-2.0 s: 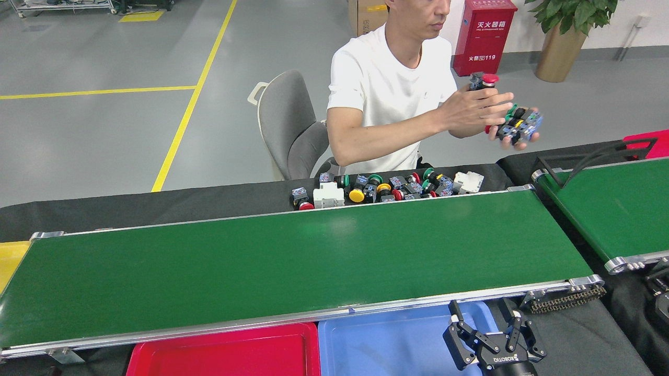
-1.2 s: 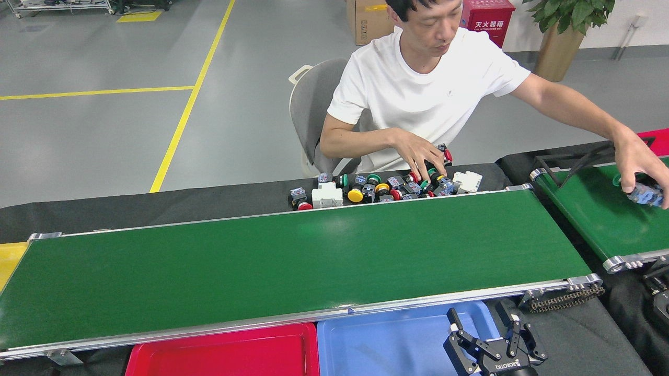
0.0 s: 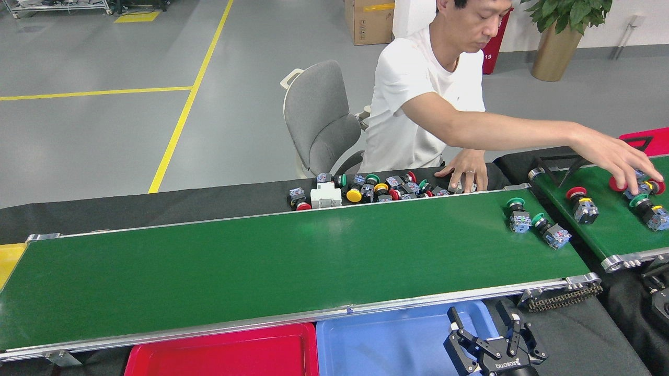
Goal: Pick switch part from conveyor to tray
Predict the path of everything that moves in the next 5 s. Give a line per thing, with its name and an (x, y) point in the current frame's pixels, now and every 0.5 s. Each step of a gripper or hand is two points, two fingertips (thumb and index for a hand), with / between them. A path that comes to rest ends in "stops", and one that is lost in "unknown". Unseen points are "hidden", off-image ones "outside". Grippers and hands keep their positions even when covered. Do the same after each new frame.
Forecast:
green push-button switch: (518, 216) (501, 218) (485, 221) (474, 225) (468, 230) (455, 233) (439, 233) (424, 236) (402, 237) (380, 237) (351, 236)
green push-button switch: (551, 231) (533, 234) (517, 237) (506, 241) (509, 239) (503, 237) (442, 224) (308, 324) (279, 370) (281, 375) (277, 375)
red push-button switch: (582, 206) (541, 222) (526, 225) (514, 229) (524, 232) (519, 233) (456, 214) (313, 304) (301, 343) (303, 344) (297, 345)
green push-button switch: (650, 213) (628, 216) (607, 223) (567, 244) (565, 252) (557, 255) (532, 257) (523, 262) (501, 263) (478, 263) (448, 261)
red push-button switch: (627, 182) (606, 183) (587, 188) (568, 201) (568, 217) (557, 221) (536, 222) (529, 227) (510, 228) (487, 228) (458, 225)
red push-button switch: (645, 189) (622, 193) (603, 198) (584, 209) (582, 227) (573, 238) (550, 242) (541, 249) (521, 251) (498, 250) (467, 246)
white circuit breaker: (464, 184) (524, 138) (617, 184) (644, 206) (639, 217) (621, 223) (591, 236) (584, 246) (564, 248) (541, 247) (511, 243)
red push-button switch: (394, 188) (394, 188) (398, 188) (404, 191) (422, 192) (568, 157) (634, 217) (626, 237) (588, 241) (563, 240) (532, 236)
red push-button switch: (411, 184) (411, 184) (415, 184) (421, 186) (440, 193) (582, 160) (658, 218) (659, 241) (615, 252) (587, 255) (554, 250)
green push-button switch: (434, 190) (434, 190) (438, 190) hidden (452, 189) hidden (650, 208) (640, 215) (610, 224) (588, 231) (557, 228)
yellow push-button switch: (355, 189) (356, 189) (359, 189) (369, 193) (389, 195) (391, 196) (397, 195) (422, 181) (575, 180) (648, 237) (606, 236)
green push-button switch: (369, 187) (369, 187) (373, 187) hidden hidden hidden hidden hidden hidden hidden (615, 216)
red push-button switch: (410, 195) (410, 195) (414, 195) (419, 190) (420, 185) (426, 186) (426, 180) (441, 150) (610, 138) hidden (642, 213)
white circuit breaker: (326, 196) (326, 196) (330, 196) (337, 196) (347, 197) (353, 197) (352, 197) (361, 197) (363, 197) (360, 197) (352, 197)
green push-button switch: (331, 181) (331, 181) (335, 181) (349, 178) (361, 183) (367, 184) (368, 186) (381, 188) stops
yellow push-button switch: (383, 194) (383, 194) (387, 194) hidden (412, 196) (412, 196) (416, 195) (433, 199) (436, 200) hidden (403, 197)
red push-button switch: (299, 200) (299, 200) (303, 200) (310, 199) (321, 198) (327, 197) (326, 197) (335, 197) (337, 197) (334, 197) (326, 197)
human hand on the left: (625, 175)/(662, 180) (417, 157)/(437, 167) (375, 172)/(396, 169) (384, 184)/(407, 191) (400, 183)/(419, 190) (410, 184)/(427, 197) (410, 181)/(427, 188) (431, 153)/(437, 170) (583, 156)/(602, 173) (579, 203)/(598, 208) (400, 162)/(411, 167)
human hand on the right: (437, 174)/(452, 190) (503, 131)/(525, 130) (458, 148)/(468, 157) (427, 173)/(421, 191) (440, 179)/(435, 195) (557, 145)/(576, 154) (617, 181)/(659, 187) (473, 175)/(487, 184) (412, 177)/(413, 190) (395, 180)/(397, 198) (379, 174)/(379, 188)
robot's left gripper: outside/(56, 367) outside/(58, 367) outside/(59, 367) (9, 369)/(68, 363) (33, 353)/(89, 350) (37, 344)/(92, 342) (34, 343)/(90, 340) (70, 333)/(121, 336) (74, 331)/(124, 335) (100, 308)/(148, 314) (250, 256)/(289, 274)
robot's right gripper: (496, 303)/(452, 310) (517, 282)/(470, 281) (543, 264)/(498, 254) (541, 256)/(497, 247) (546, 246)/(503, 237) (524, 239)/(500, 235) (465, 216)/(454, 216) (297, 319)/(286, 331) (306, 326)/(270, 360) (423, 234)/(380, 245) (521, 293)/(472, 295)

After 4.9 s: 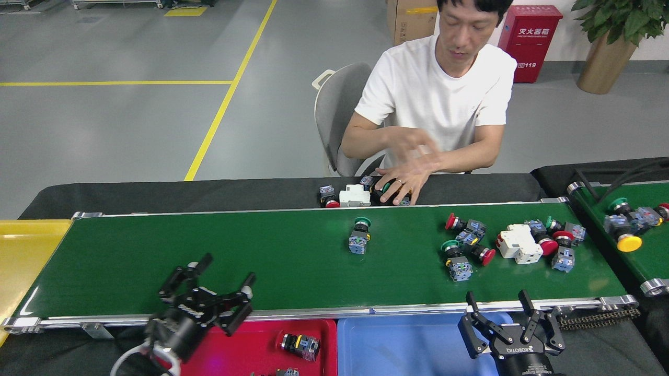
green push-button switch: (360, 236) (330, 237) (310, 237) (290, 241) (248, 330) (263, 352) (268, 358) (259, 360) (252, 361) stops
red push-button switch: (299, 345) (293, 345) (294, 344) (294, 344) (298, 345) (296, 343) (294, 343) (286, 344) (279, 346) stops
green push-button switch: (456, 261) (426, 259) (406, 258) (394, 245) (366, 271) hidden hidden hidden hidden hidden hidden
red push-button switch: (466, 226) (435, 222) (415, 222) (396, 217) (384, 219) (362, 221) (342, 222) (311, 224) (281, 227) (261, 228) (245, 226)
red push-button switch: (476, 248) (445, 243) (425, 241) (409, 232) (395, 237) (372, 238) (352, 239) (321, 241) (291, 243) (270, 244) (251, 243)
white circuit breaker: (520, 244) (487, 239) (466, 240) (446, 241) (434, 245) (411, 246) (390, 247) (359, 248) (328, 249) (307, 251) (294, 242)
red push-button switch: (541, 237) (508, 232) (488, 233) (467, 234) (456, 237) (433, 239) (412, 239) (381, 239) (350, 240) (330, 241) (317, 238)
red push-button switch: (563, 252) (530, 245) (509, 246) (487, 248) (475, 252) (451, 253) (430, 254) (398, 254) (367, 254) (346, 255) (328, 257)
green push-button switch: (567, 230) (532, 225) (512, 225) (490, 226) (480, 229) (457, 230) (437, 231) (406, 231) (377, 230) (357, 232) (346, 231)
yellow push-button switch: (623, 234) (562, 240) (541, 242) (518, 242) (508, 247) (486, 248) (464, 249) (432, 248) (402, 247) (387, 247) (386, 240)
green push-button switch: (630, 214) (575, 222) (557, 230) (536, 231) (526, 236) (503, 237) (483, 237) (451, 235) (421, 234) (403, 231) (387, 219)
red push-button switch: (654, 215) (610, 209) (574, 212) (557, 216) (547, 221) (526, 222) (506, 223) (475, 220) (444, 218) (425, 219) (411, 216)
white circuit breaker: (354, 197) (350, 195) (441, 142) (650, 209) (624, 215) (589, 220) (564, 226) (531, 223) (499, 220) (480, 221) (461, 222)
green push-button switch: (376, 186) (391, 183) (490, 126) hidden (652, 216) (617, 217) (593, 226) (559, 227) (526, 223) (506, 225) (488, 225)
yellow push-button switch: (402, 198) (408, 190) (496, 140) hidden (636, 204) (617, 206) (601, 210) (567, 212) (533, 213) (514, 215) (496, 215)
red push-button switch: (328, 197) (324, 196) (425, 158) (646, 222) (633, 240) (601, 262) (576, 271) (541, 266) (508, 261) (487, 263) (468, 264)
human hand on the left: (416, 153)/(436, 153) (360, 187)/(349, 203) (426, 153)/(446, 146) (636, 204)/(665, 208) (463, 173)/(488, 180) (462, 167)/(474, 184) (459, 166)/(467, 185) (443, 165)/(453, 181) (433, 165)/(442, 180) (431, 164)/(441, 178) (425, 163)/(437, 176)
human hand on the right: (375, 172)/(376, 188) (392, 177)/(390, 186) (494, 122)/(495, 133) (656, 182)/(667, 179) (549, 138)/(573, 142) (509, 151)/(515, 161) (571, 153)/(589, 151) (510, 155)/(526, 156) outside outside outside
robot's left gripper: (213, 257)/(252, 275) (286, 239)/(324, 251) (291, 234)/(328, 245) (294, 240)/(295, 240) (219, 316)/(256, 341) (108, 325)/(154, 334) (51, 359)/(105, 359) (187, 270)/(223, 290) (237, 249)/(272, 263) (255, 239)/(289, 251) (251, 231)/(266, 233)
robot's right gripper: (517, 292)/(469, 294) (472, 282)/(427, 283) (427, 253)/(386, 254) (401, 245)/(395, 245) (369, 275)/(362, 278) (327, 320)/(291, 352) (411, 258)/(372, 272) (507, 289)/(462, 287) (427, 266)/(386, 268) (413, 245)/(377, 246) (389, 235)/(382, 235)

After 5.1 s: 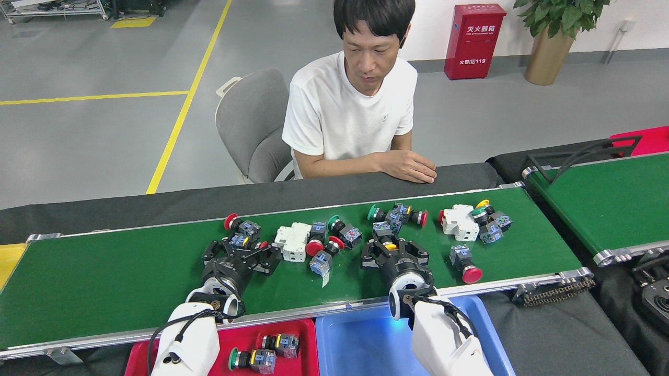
red push-button switch: (243, 226) (223, 227) (215, 229) (195, 230) (172, 232) (149, 235) (130, 237) (118, 240) (104, 238) (81, 240) (58, 244)
red push-button switch: (249, 243) (229, 239) (200, 357) (209, 366) (214, 372) stops
white circuit breaker: (293, 241) (272, 240) (262, 242) (241, 244) (216, 247) (193, 249) (174, 249) (165, 248) (187, 251) (292, 284) (378, 333)
red push-button switch: (316, 238) (294, 241) (283, 243) (262, 245) (238, 247) (215, 249) (201, 243) (198, 236) hidden (175, 252) (163, 254)
red push-button switch: (326, 257) (301, 260) (291, 262) (268, 265) (243, 268) (219, 270) (207, 262) (201, 255) (203, 263) (191, 274) (165, 280)
green push-button switch: (345, 231) (322, 234) (313, 236) (292, 238) (269, 240) (246, 243) (233, 240) (227, 238) (225, 242) (211, 247) (188, 251)
yellow push-button switch: (386, 239) (338, 287) (285, 360) hidden hidden hidden hidden hidden hidden hidden hidden
green push-button switch: (385, 217) (365, 220) (358, 223) (338, 225) (315, 228) (292, 230) (273, 232) (261, 234) (249, 234) (229, 236) (206, 239)
red push-button switch: (409, 215) (388, 217) (381, 220) (362, 222) (340, 224) (318, 226) (299, 228) (287, 231) (274, 231) (253, 233) (232, 235)
white circuit breaker: (459, 222) (438, 224) (431, 230) (411, 232) (389, 233) (367, 234) (347, 236) (334, 239) (322, 240) (301, 242) (279, 245)
green push-button switch: (486, 226) (464, 228) (458, 233) (438, 236) (415, 239) (392, 239) (372, 240) (358, 243) (345, 244) (324, 246) (302, 249)
yellow push-button switch: (493, 215) (472, 217) (467, 223) (449, 226) (427, 228) (405, 229) (385, 231) (373, 233) (360, 235) (340, 236) (319, 239)
red push-button switch: (465, 264) (441, 266) (432, 273) (410, 276) (385, 279) (361, 280) (343, 277) (315, 310) hidden hidden hidden
human hand on the left: (424, 163)/(436, 175) (410, 150)/(421, 159) outside outside outside outside outside outside outside outside outside
robot's left gripper: (254, 232)/(258, 232) (234, 227)/(234, 227) (202, 342)/(236, 371) (75, 361)/(126, 362) (107, 288)/(150, 297) (152, 251)/(188, 262) (158, 245)/(194, 252) (170, 245)/(171, 245) (180, 241)/(181, 241) (294, 277)/(296, 279) (354, 312)/(388, 357)
robot's right gripper: (386, 233)/(379, 234) (338, 283)/(327, 290) (310, 310)/(276, 342) (428, 240)/(389, 246) (493, 284)/(447, 282) (393, 280)/(353, 291) (348, 273)/(342, 274) (317, 306)/(310, 311) (322, 315)/(286, 346) (451, 246)/(411, 251) (516, 281)/(470, 277)

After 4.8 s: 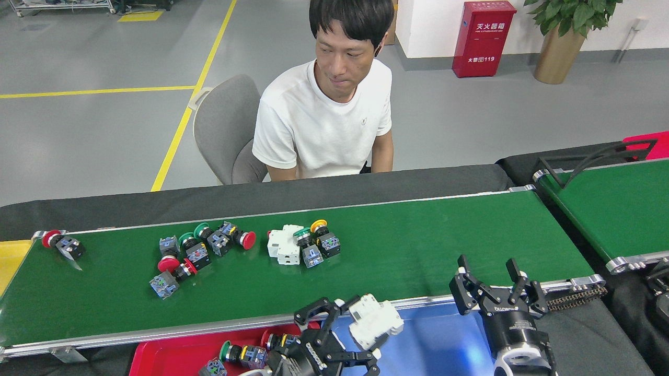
red push-button switch: (64, 244) (47, 242) (23, 249) (5, 259) hidden hidden hidden hidden (365, 182) (393, 188) (388, 188)
white circuit breaker: (375, 321) (383, 356) (385, 375) (382, 374) stops
red push-button switch: (169, 254) (150, 254) (128, 256) (103, 260) (76, 258) (52, 256) (27, 256) (9, 258) hidden hidden hidden
red push-button switch: (171, 280) (152, 280) (129, 282) (104, 284) (83, 279) (84, 282) (88, 285) hidden hidden hidden hidden
green push-button switch: (194, 251) (177, 251) (155, 253) (130, 254) (102, 247) (83, 243) (65, 241) (43, 243) (22, 252) (3, 267) hidden
green push-button switch: (212, 239) (194, 240) (174, 242) (150, 244) (124, 248) (106, 247) (88, 246) (66, 249) (45, 251) (24, 253) (3, 272)
red push-button switch: (238, 235) (221, 236) (200, 239) (176, 242) (151, 246) (138, 240) (125, 237) (105, 238) (84, 241) (63, 242) (37, 247)
white circuit breaker: (285, 244) (268, 246) (246, 249) (222, 252) (196, 254) (175, 257) (155, 259) (134, 261) (112, 263) (91, 265) (65, 267)
green push-button switch: (308, 249) (290, 251) (268, 253) (244, 255) (217, 257) (195, 260) (175, 262) (153, 265) (131, 267) (109, 270) (84, 272)
yellow push-button switch: (325, 238) (308, 240) (288, 243) (264, 245) (239, 247) (218, 249) (199, 252) (178, 254) (157, 256) (137, 257) (111, 261)
human hand on the left: outside outside outside outside (234, 132)/(256, 134) (96, 197)/(103, 201) (3, 226)/(0, 227) (149, 191)/(156, 192) (361, 173)/(378, 177) (382, 182)/(397, 180) (378, 181)/(393, 179)
robot's left gripper: (359, 304)/(392, 350) (137, 294)/(186, 304) (49, 350)/(105, 350) (73, 280)/(118, 284) (72, 259)/(106, 255) (85, 240)/(85, 240) (132, 324)/(155, 338) (126, 356)/outside (14, 369)/(71, 367) (68, 301)/(113, 305) (71, 280)/(114, 280)
robot's right gripper: (510, 265)/(466, 261) (520, 293)/(473, 289) (513, 289)/(467, 288) (510, 288)/(464, 287) (497, 283)/(452, 284) stops

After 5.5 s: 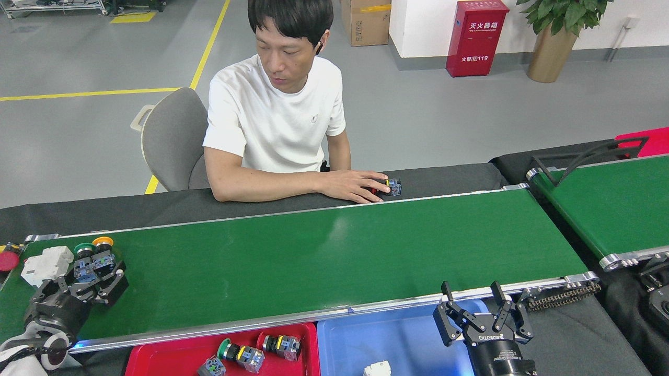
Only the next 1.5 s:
white circuit breaker: (47, 266) (23, 273) (4, 274) (0, 275)
green push-button switch: (84, 264) (77, 261) (102, 253) (178, 369)
yellow push-button switch: (103, 257) (96, 255) (122, 246) (234, 374)
human hand on the left: (374, 181)/(389, 179) (371, 180)/(385, 178) (371, 180)/(386, 178) (199, 133)/(214, 149)
robot's left gripper: (82, 268)/(123, 266) (97, 257)/(101, 256) (123, 257)/(128, 257) (159, 357)/outside

